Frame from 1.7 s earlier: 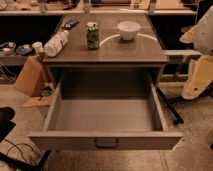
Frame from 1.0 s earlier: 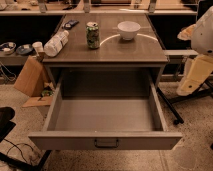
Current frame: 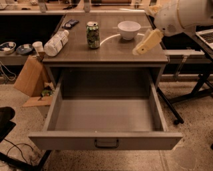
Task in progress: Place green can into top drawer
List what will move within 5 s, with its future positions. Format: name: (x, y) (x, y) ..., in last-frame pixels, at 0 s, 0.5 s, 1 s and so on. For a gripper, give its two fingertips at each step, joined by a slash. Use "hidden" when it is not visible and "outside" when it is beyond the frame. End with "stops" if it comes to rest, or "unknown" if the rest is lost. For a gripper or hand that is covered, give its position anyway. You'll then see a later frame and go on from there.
robot gripper: (134, 53)/(146, 10) (127, 51)/(141, 11) (120, 49)/(136, 13) (108, 45)/(125, 16) (101, 42)/(119, 17) (96, 41)/(114, 18) (91, 40)/(110, 19) (88, 38)/(102, 24) (87, 36)/(97, 26) (86, 35)/(95, 26) (87, 33)/(96, 23)

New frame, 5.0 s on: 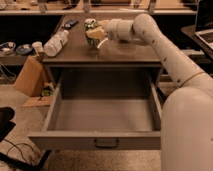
green can: (92, 32) (99, 25) (108, 33) (116, 50) (119, 65) (119, 74) (115, 78) (110, 81) (98, 89) (91, 94) (85, 100)
robot gripper: (87, 33)/(96, 23) (93, 26)/(103, 14) (101, 35)/(111, 22) (109, 53)/(120, 39) (113, 68)/(123, 55) (113, 77)/(123, 64) (111, 82)/(120, 68) (105, 85)/(114, 71) (94, 94)/(102, 78) (87, 98)/(95, 84) (80, 103)/(88, 90)

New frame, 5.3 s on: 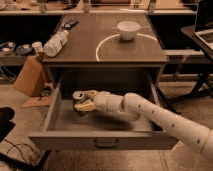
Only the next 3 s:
green can: (80, 103) (81, 102) (82, 99) stops
robot gripper: (75, 107)/(83, 93) (75, 105)/(84, 92) (77, 102)/(87, 90) (77, 107)/(89, 86) (82, 115)/(94, 81) (97, 111)/(105, 75) (112, 102)/(115, 67)

